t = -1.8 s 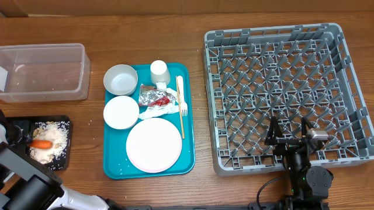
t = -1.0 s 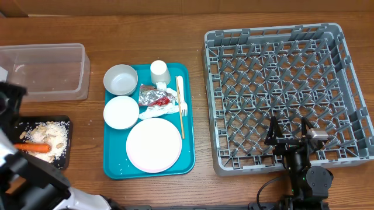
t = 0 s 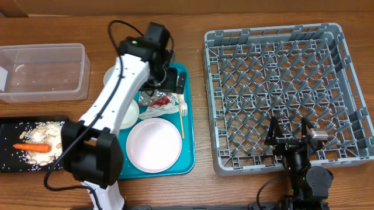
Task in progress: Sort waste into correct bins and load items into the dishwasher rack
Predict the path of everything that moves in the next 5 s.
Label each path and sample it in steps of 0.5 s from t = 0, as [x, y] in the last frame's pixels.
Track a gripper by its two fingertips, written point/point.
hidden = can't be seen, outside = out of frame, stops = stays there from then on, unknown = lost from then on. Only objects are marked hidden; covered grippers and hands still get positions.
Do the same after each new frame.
robot's left gripper: [154, 88]/[182, 90] [147, 94]/[175, 95] [98, 94]/[130, 82] [81, 101]/[110, 83] [96, 97]/[127, 86] [105, 102]/[135, 92] [58, 114]/[82, 89] [42, 123]/[63, 93] [34, 125]/[50, 93] [33, 127]/[45, 94] [28, 130]/[39, 96]
robot's right gripper: [273, 117]/[302, 118] [273, 117]/[302, 118] [273, 117]/[302, 118] [273, 117]/[302, 118] [273, 117]/[302, 118] [273, 117]/[302, 118] [279, 116]/[308, 119] [271, 116]/[297, 112] [268, 128]/[290, 110] [253, 97]/[271, 65] [166, 80]/[188, 61]

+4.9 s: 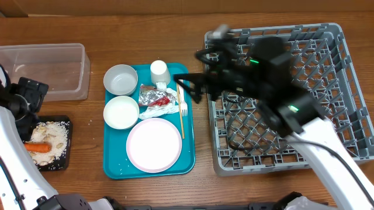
pink plate: [154, 145] [154, 145] [154, 145] [154, 145] [153, 146] [153, 147] [152, 147] [154, 145] [159, 140] [176, 120] [244, 44]
robot's left gripper: [31, 128]/[43, 95] [19, 137]/[28, 102] stops
robot's right gripper: [173, 77]/[194, 57] [164, 111]/[187, 96] [166, 125]/[185, 112] [163, 139]/[178, 125] [167, 137]/[176, 128] [167, 135]/[174, 129] [167, 136]/[175, 129] [171, 133]/[172, 132] [176, 133]/[176, 133] [192, 107]/[192, 107] [276, 45]/[276, 45]

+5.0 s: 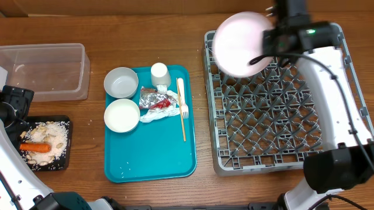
pink plate: [244, 44] [280, 36] [276, 44] [275, 43] [273, 45] [271, 50] stops
robot's right gripper: [276, 45]/[276, 45] [312, 41]/[313, 41] [304, 48]/[304, 48] [305, 46]/[305, 46] [303, 51]/[303, 51] [294, 49]/[295, 49] [248, 57]/[280, 55] [205, 36]/[234, 35] [156, 59]/[181, 52] [146, 72]/[171, 63] [146, 71]/[170, 63]

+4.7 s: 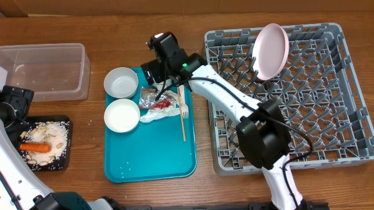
white cup: [161, 75] hidden hidden hidden [158, 69] [212, 25] [306, 21] [321, 37] [320, 44] [317, 49] [315, 53]
robot's right gripper: [146, 71]/[170, 62] [146, 71]/[170, 63] [149, 73]/[168, 67] [153, 72]/[167, 67] [150, 58]/[166, 54] [211, 7]/[231, 8] [318, 1]/[337, 9] [330, 18]/[348, 28] [320, 29]/[336, 38] [318, 30]/[338, 41] [312, 33]/[333, 44]

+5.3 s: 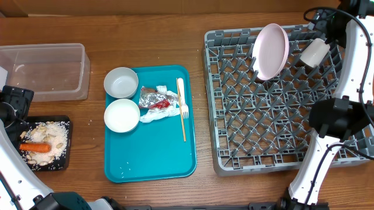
robot's right gripper: [314, 27]/[336, 40] [334, 22]/[335, 22] [327, 36]/[327, 36] [325, 42]/[325, 43] [320, 45]/[320, 45] [340, 21]/[344, 24] [323, 43]/[326, 45] [324, 43]/[326, 44] [321, 49]/[322, 49] [327, 44]/[329, 45] [278, 11]/[298, 25]

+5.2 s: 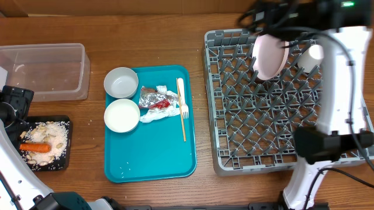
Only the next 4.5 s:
white bowl: [122, 116] [122, 116] [122, 116] [122, 116] [122, 116] [122, 116] [122, 116] [122, 118] [124, 126] [132, 133]
robot's left gripper: [19, 137]/[28, 102] [19, 137]/[28, 102] [19, 137]/[28, 102] [37, 136]/[44, 102] [80, 102]/[105, 81] [101, 111]/[128, 98] [123, 118]/[146, 112] [132, 122]/[145, 120] [138, 121]/[138, 121] [151, 131]/[151, 131]
robot's right gripper: [228, 28]/[252, 34] [159, 83]/[186, 73] [150, 90]/[176, 82] [153, 77]/[181, 69] [190, 45]/[218, 43] [200, 45]/[228, 44] stops

